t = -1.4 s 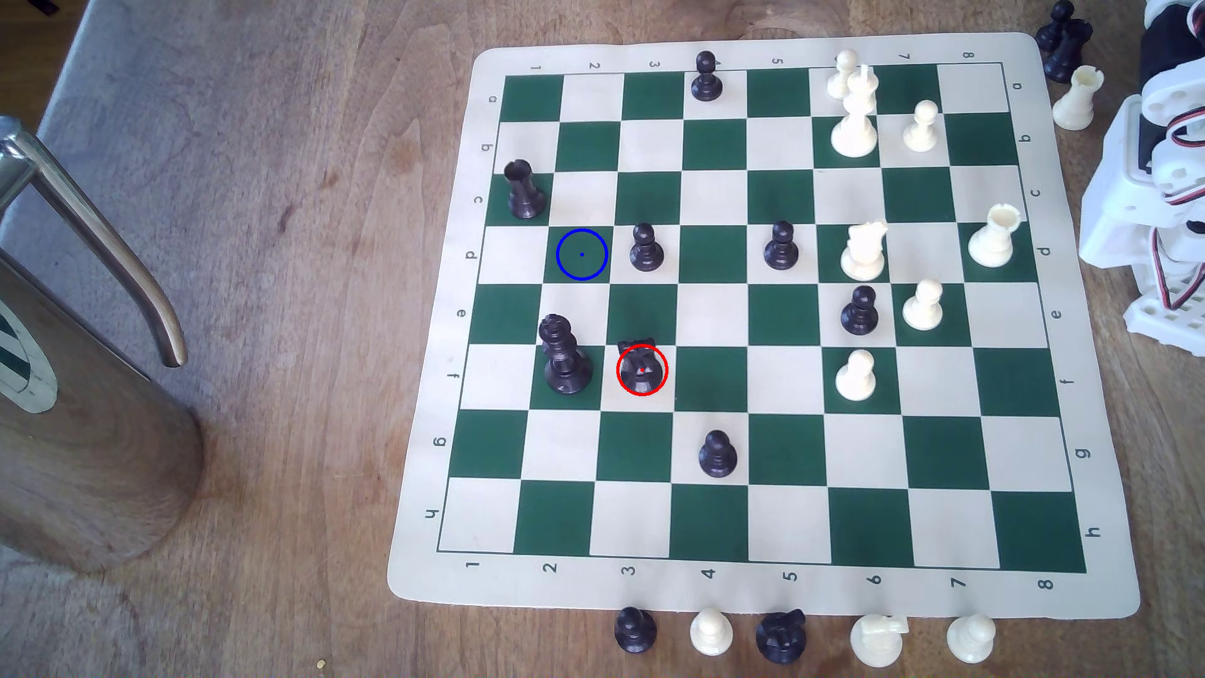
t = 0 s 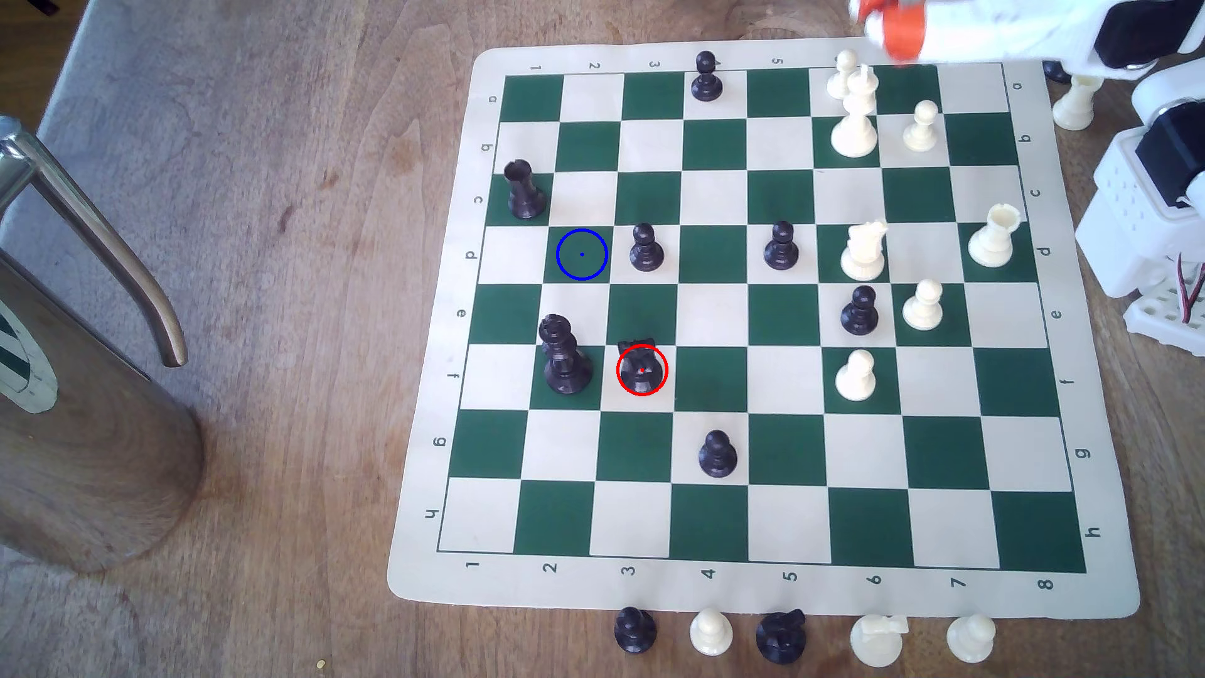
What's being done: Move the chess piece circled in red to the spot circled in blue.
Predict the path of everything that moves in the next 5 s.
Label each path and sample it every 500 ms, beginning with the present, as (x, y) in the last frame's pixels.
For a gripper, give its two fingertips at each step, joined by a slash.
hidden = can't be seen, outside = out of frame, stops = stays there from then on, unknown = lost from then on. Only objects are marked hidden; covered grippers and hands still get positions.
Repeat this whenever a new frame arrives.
black chess knight: (640, 365) (640, 365) (640, 365) (640, 365) (640, 365) (640, 365) (640, 365) (640, 365) (640, 365) (647, 348) (665, 305)
gripper: (834, 87)/(831, 80) (898, 243)/(888, 226) (760, 277)/(746, 226) (642, 293)/(637, 239) (642, 337)/(637, 288) (638, 356)/(633, 309) (651, 365)/(646, 321) (661, 374)/(655, 330) (659, 377)/(653, 334) (657, 377)/(657, 371) (655, 368)/(654, 363)

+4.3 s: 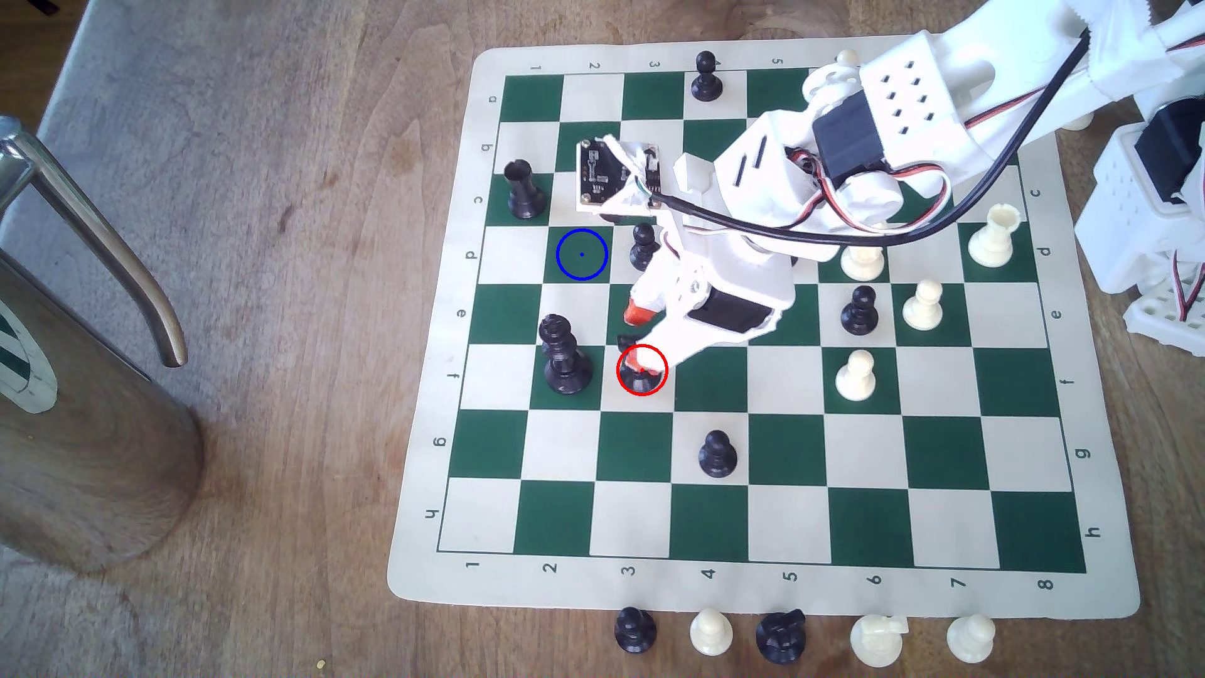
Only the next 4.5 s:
black chess knight: (640, 365) (658, 323) (676, 280) (715, 199) (697, 129) (616, 158) (593, 216) (581, 243) stops
gripper: (655, 377)/(653, 355) (665, 386)/(664, 381) (666, 307)/(666, 301) (706, 210)/(706, 205) (712, 104)/(712, 98) (596, 180)/(597, 175) (561, 219)/(562, 214) (556, 247)/(557, 243) (561, 252)/(565, 236) (585, 259)/(594, 218)

